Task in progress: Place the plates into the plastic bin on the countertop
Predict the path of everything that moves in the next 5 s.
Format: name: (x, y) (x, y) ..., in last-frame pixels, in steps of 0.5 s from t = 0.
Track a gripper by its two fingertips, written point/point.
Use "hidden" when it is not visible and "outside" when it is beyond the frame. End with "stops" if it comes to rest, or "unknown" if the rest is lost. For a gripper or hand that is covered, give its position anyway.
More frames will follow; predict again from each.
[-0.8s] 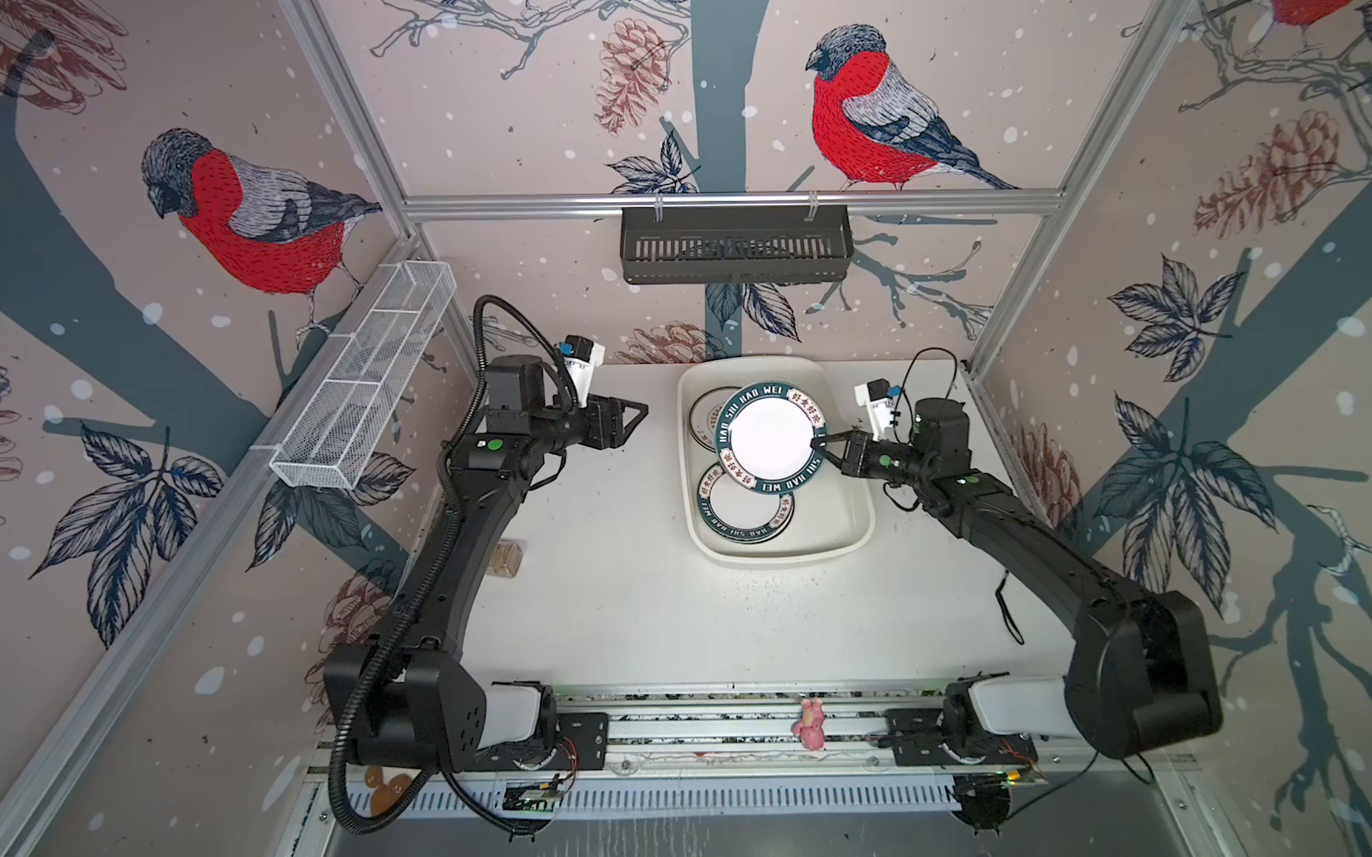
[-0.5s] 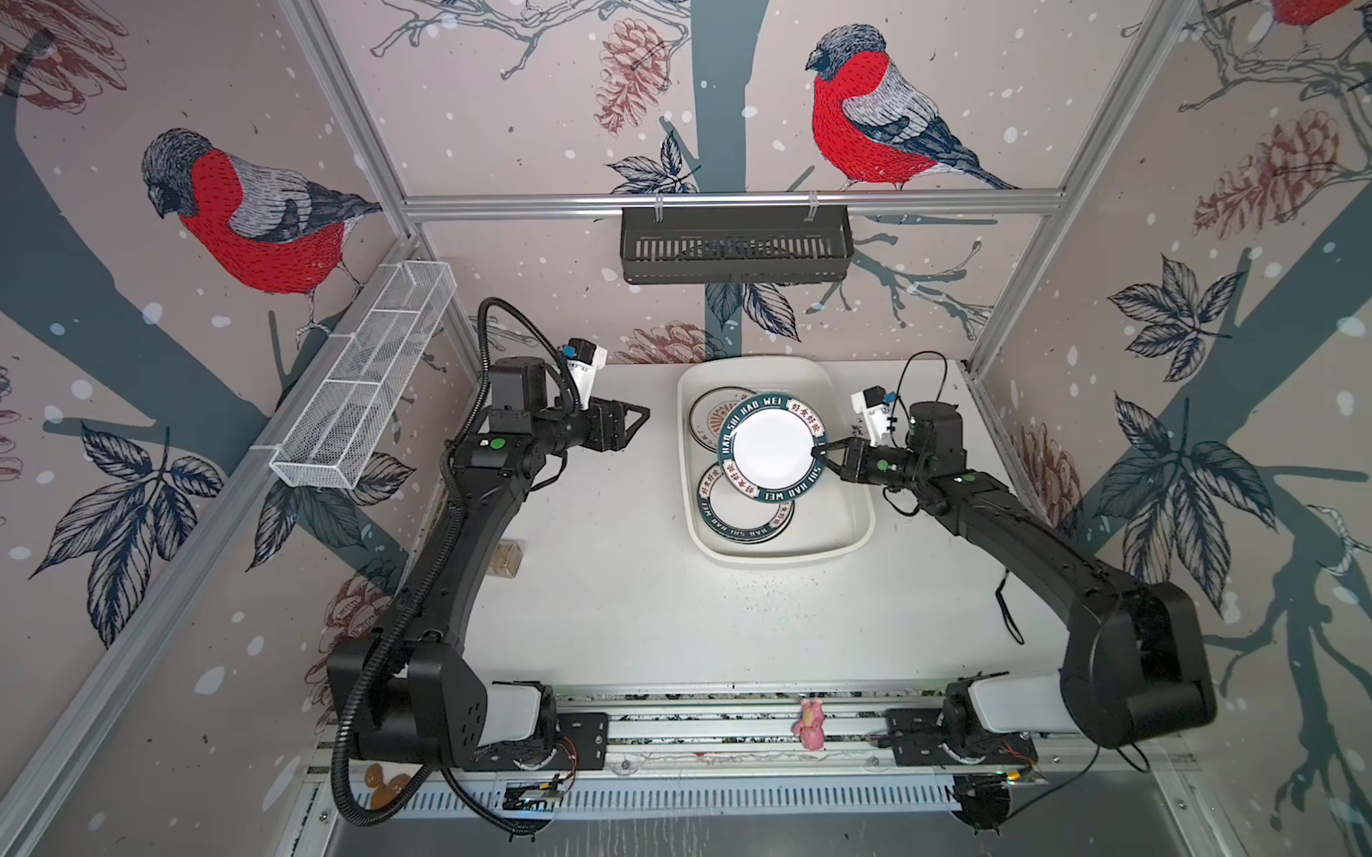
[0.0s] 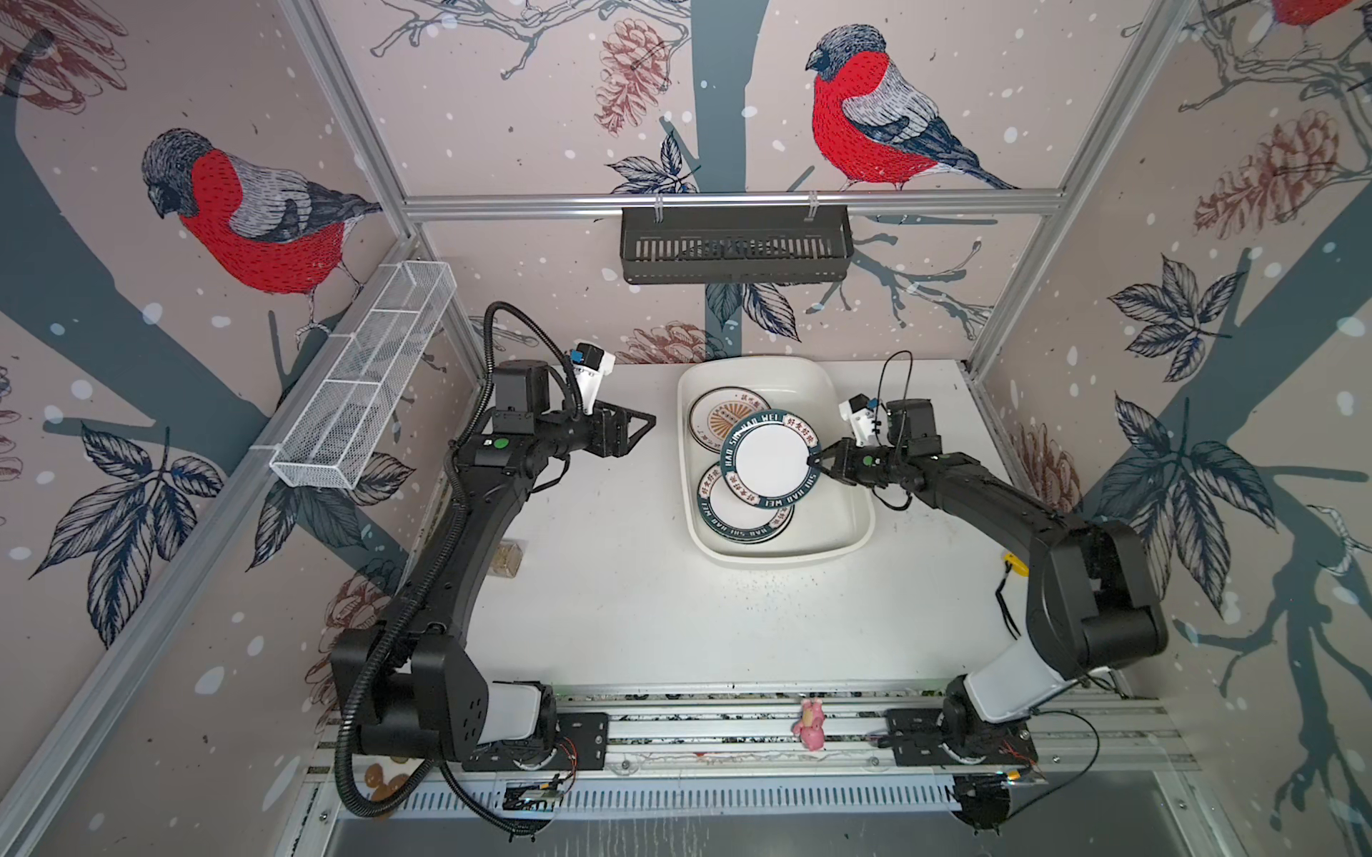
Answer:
white plate with dark green lettered rim: (770, 458) (758, 483) (753, 490) stops
robot's left gripper: (624, 411)/(653, 420) (626, 412)/(655, 421) (626, 411)/(655, 421) (627, 411)/(655, 421) (627, 411)/(656, 421) (627, 412)/(656, 423) (627, 412)/(657, 424) (595, 404)/(641, 410) (553, 437)/(605, 436) (549, 462)/(601, 462) (529, 475)/(583, 472)
robot's right gripper: (808, 461)/(810, 461) (790, 477)/(793, 478) (788, 482)/(791, 483) (788, 486)/(792, 488) (787, 487)/(795, 489) (786, 488)/(795, 491) (785, 484)/(796, 487) (804, 429)/(825, 433) (892, 406)/(929, 425) (917, 446)/(968, 459) (928, 486)/(979, 501)

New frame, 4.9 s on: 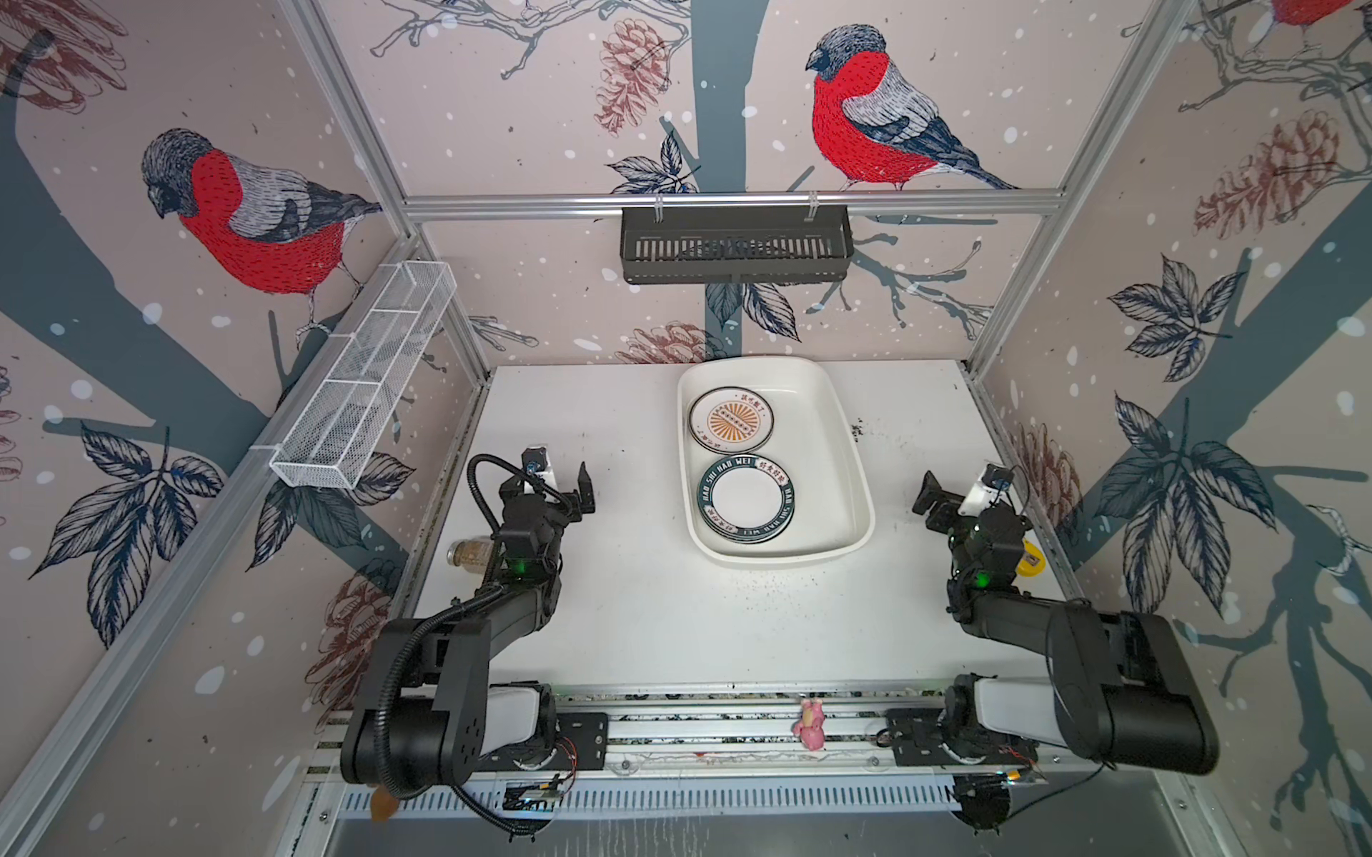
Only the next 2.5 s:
robot's left gripper: (528, 469)/(583, 465) (533, 506)/(586, 504) (533, 475)/(587, 474) stops

